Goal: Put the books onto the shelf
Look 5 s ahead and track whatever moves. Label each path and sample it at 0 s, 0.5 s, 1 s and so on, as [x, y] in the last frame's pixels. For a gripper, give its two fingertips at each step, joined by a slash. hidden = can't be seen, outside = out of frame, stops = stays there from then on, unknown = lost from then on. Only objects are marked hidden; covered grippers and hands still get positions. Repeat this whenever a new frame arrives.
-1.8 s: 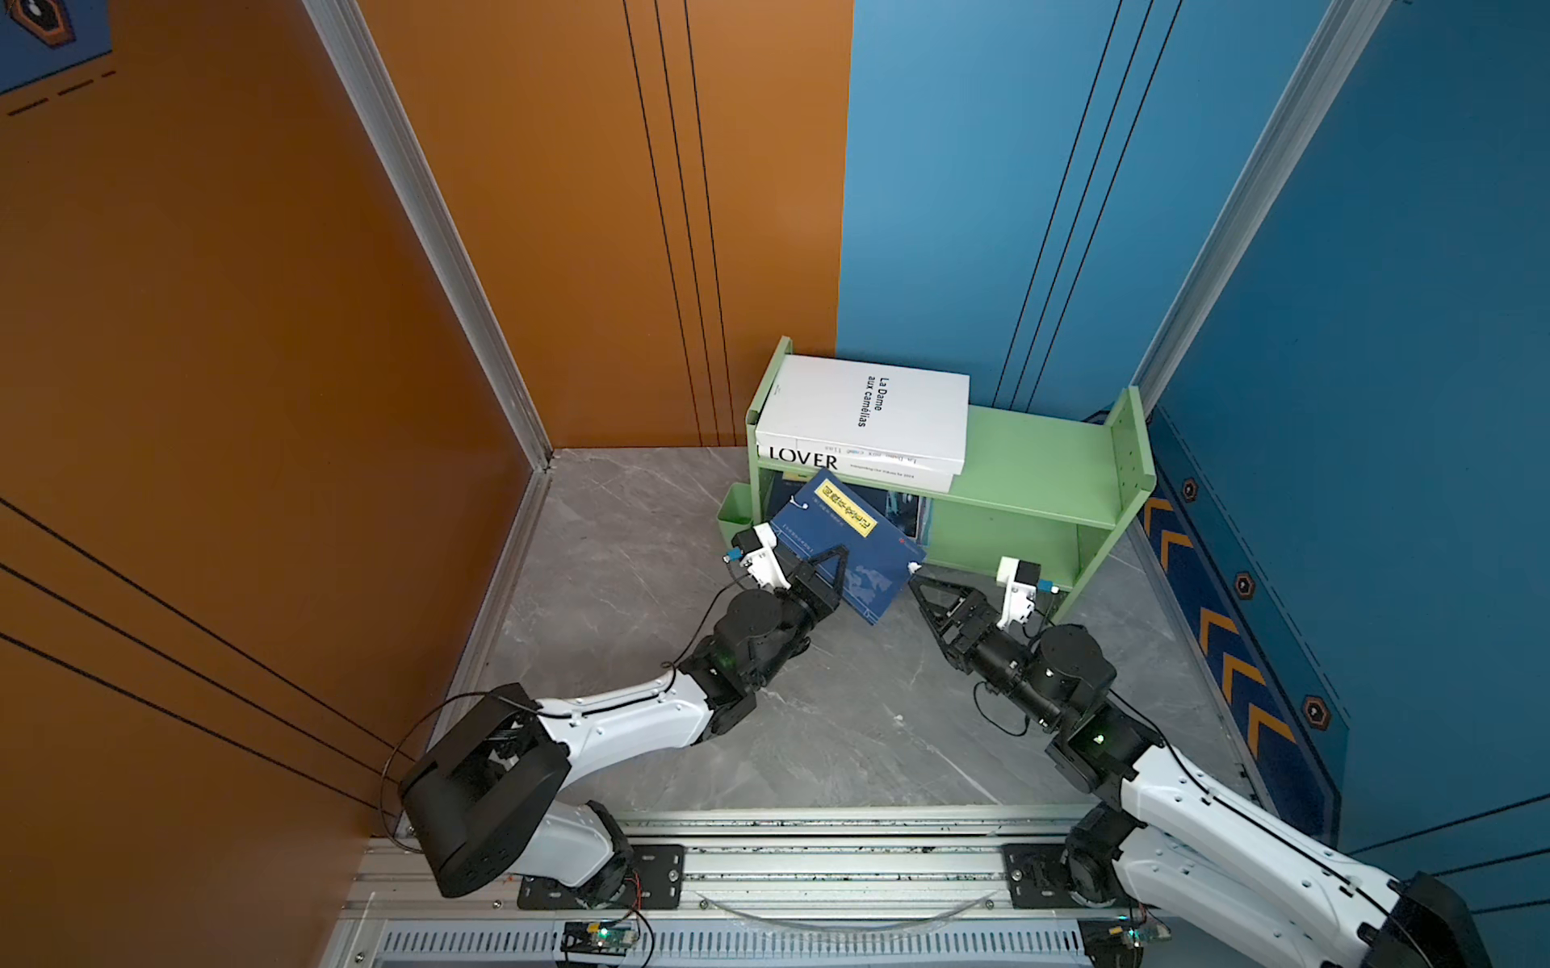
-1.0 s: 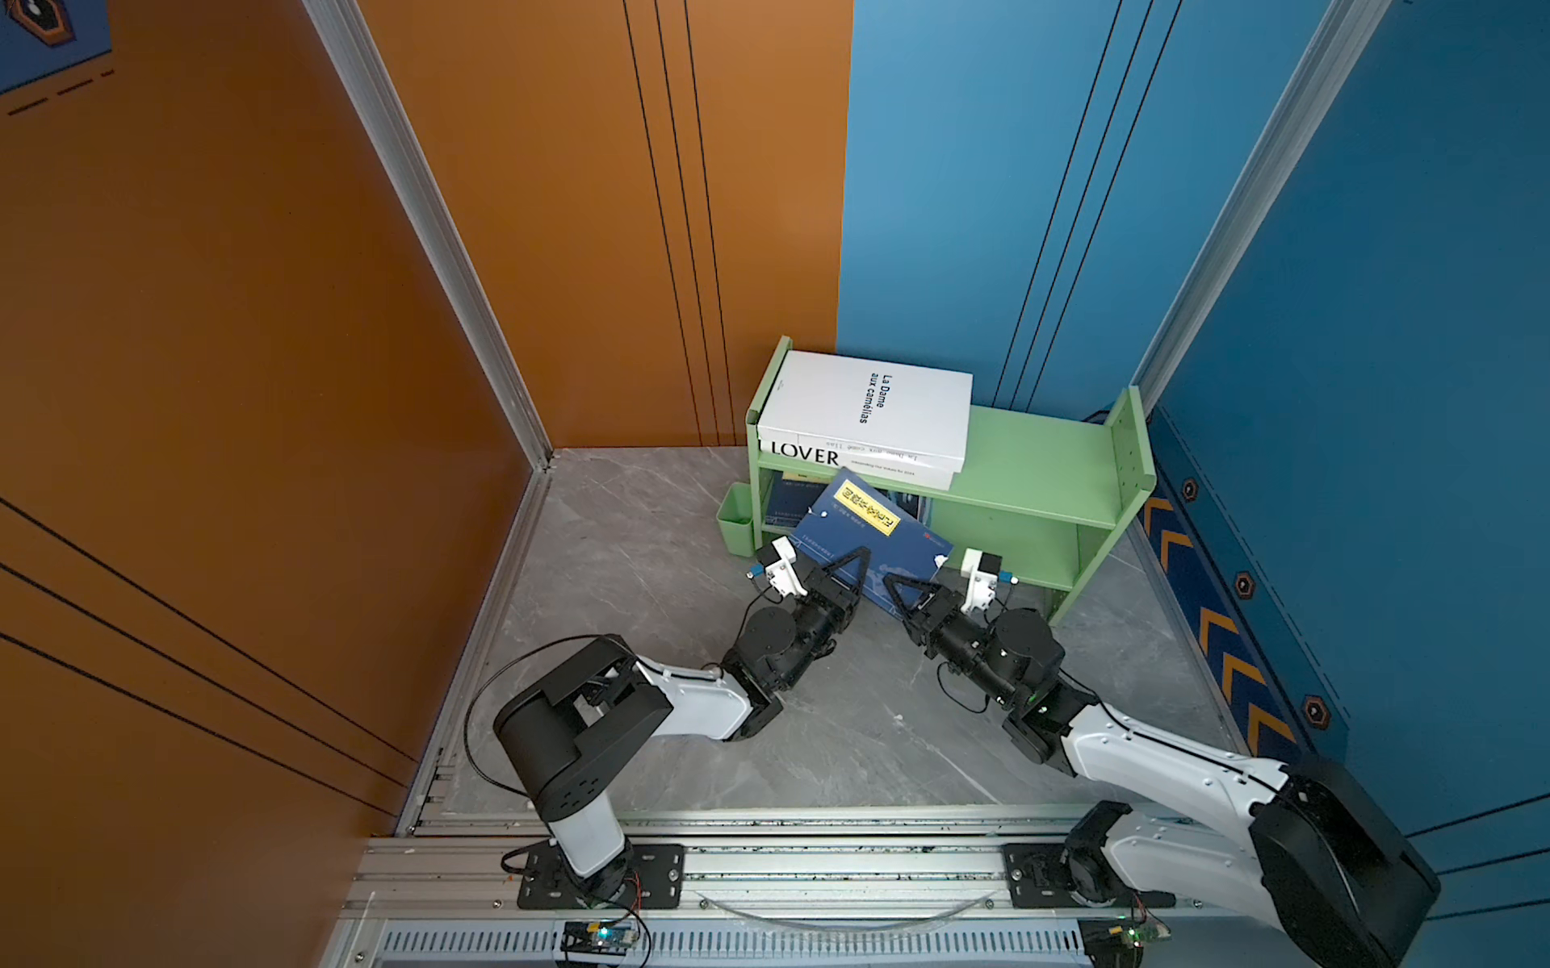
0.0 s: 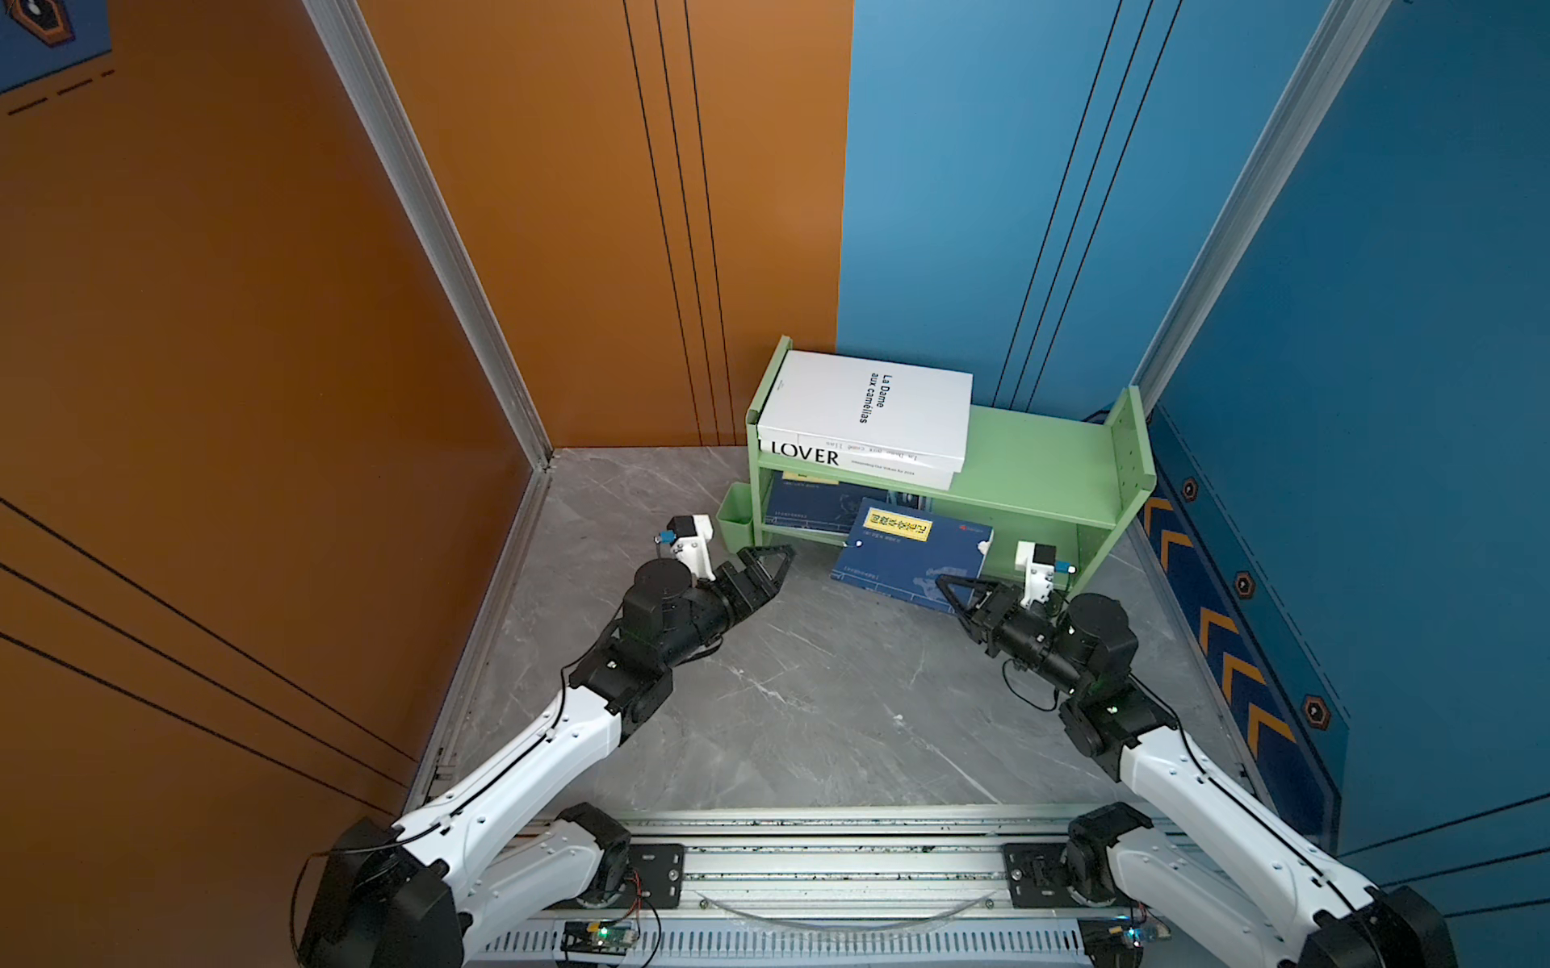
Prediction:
blue book with yellow label: [913, 554] [901, 559] [889, 540] [873, 528] [865, 521] [854, 506] [843, 494] stops
robot's left gripper: [765, 575]/[793, 552] [826, 597]/[843, 576] [844, 555]/[844, 552] [834, 545]/[834, 542] [828, 543]/[828, 540] [795, 534]/[795, 505] [724, 547]/[742, 513] [663, 596]/[693, 559] [705, 596]/[744, 563] [732, 561]/[771, 531] [746, 545]/[784, 513]
robot's right gripper: [938, 580]/[939, 583] [924, 583]/[925, 587] [915, 563]/[918, 577] [909, 563]/[912, 575] [906, 562]/[907, 566] [892, 536]/[892, 539] [883, 512]/[884, 515] [863, 516]/[863, 519] stops

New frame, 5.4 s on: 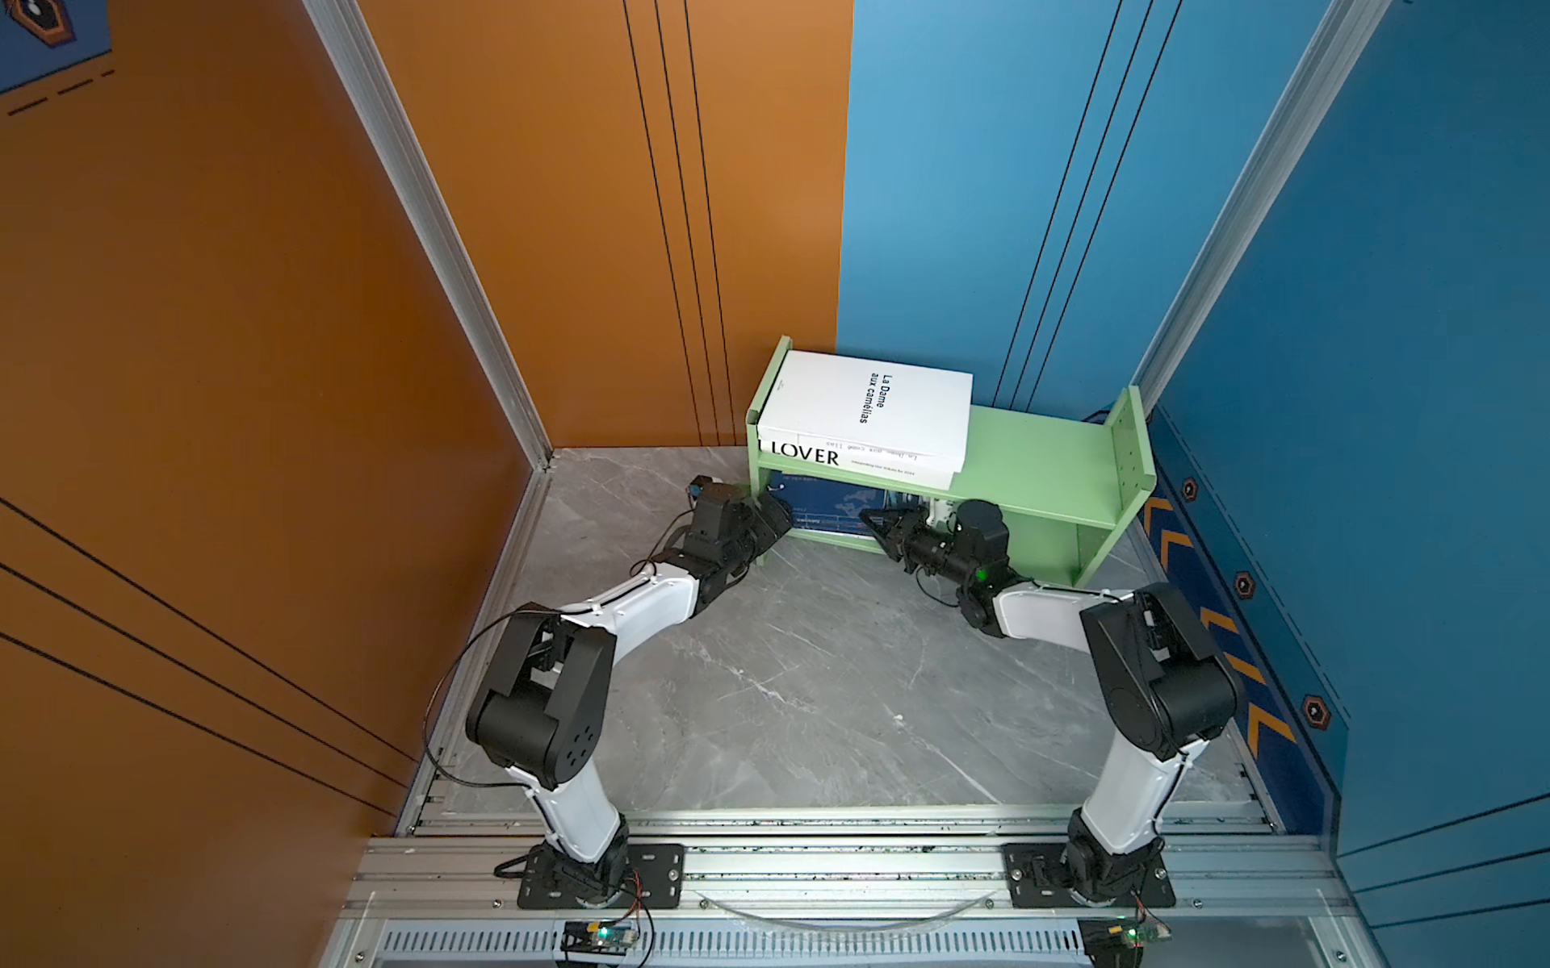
robot's left gripper: [753, 540]/[790, 506] [749, 539]/[786, 504] [753, 538]/[790, 504] [745, 515]/[788, 495] [608, 591]/[667, 570] [603, 612]/[658, 586] [604, 616]/[657, 588] [597, 626]/[649, 595] [567, 635]/[621, 599] [539, 647]/[599, 615] [584, 602]/[644, 590]
robot's right gripper: [863, 514]/[864, 517] [870, 505]/[876, 520] [894, 511]/[906, 527] [901, 535]/[933, 561] [929, 590]/[974, 610] [920, 603]/[963, 619] [913, 630]/[956, 647] [924, 593]/[969, 609] [915, 586]/[961, 598] [970, 602]/[1029, 612] [1056, 610]/[1119, 639]

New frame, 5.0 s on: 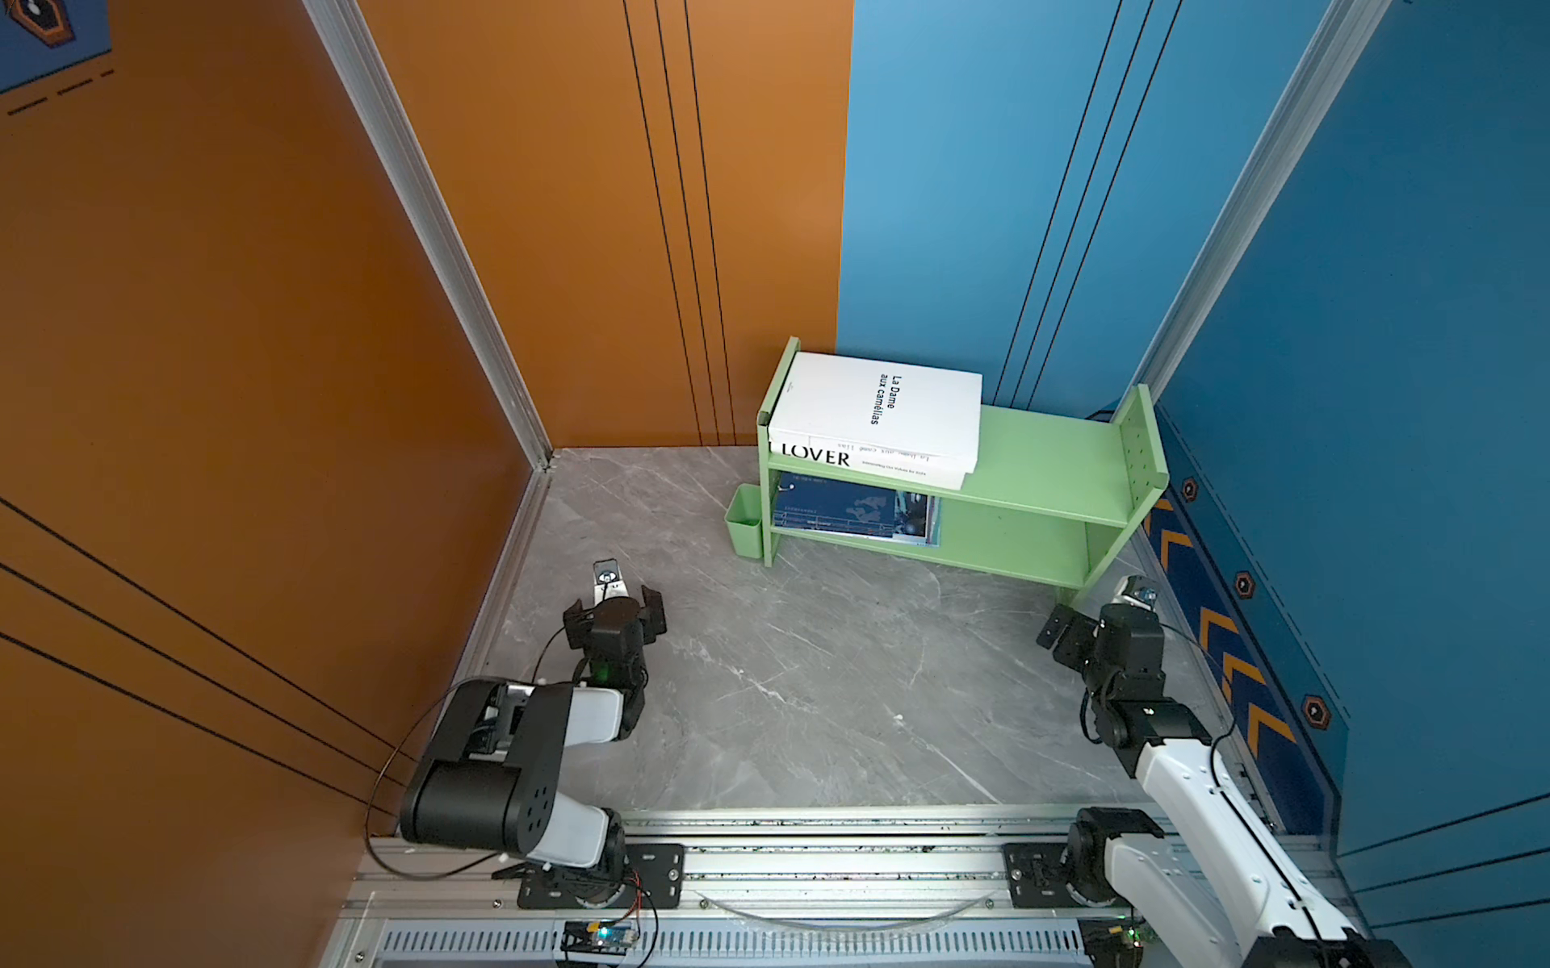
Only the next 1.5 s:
robot's right gripper: [1056, 610]/[1119, 639] [1035, 602]/[1097, 619] [1014, 586]/[1075, 595] [1014, 581]/[1075, 590]

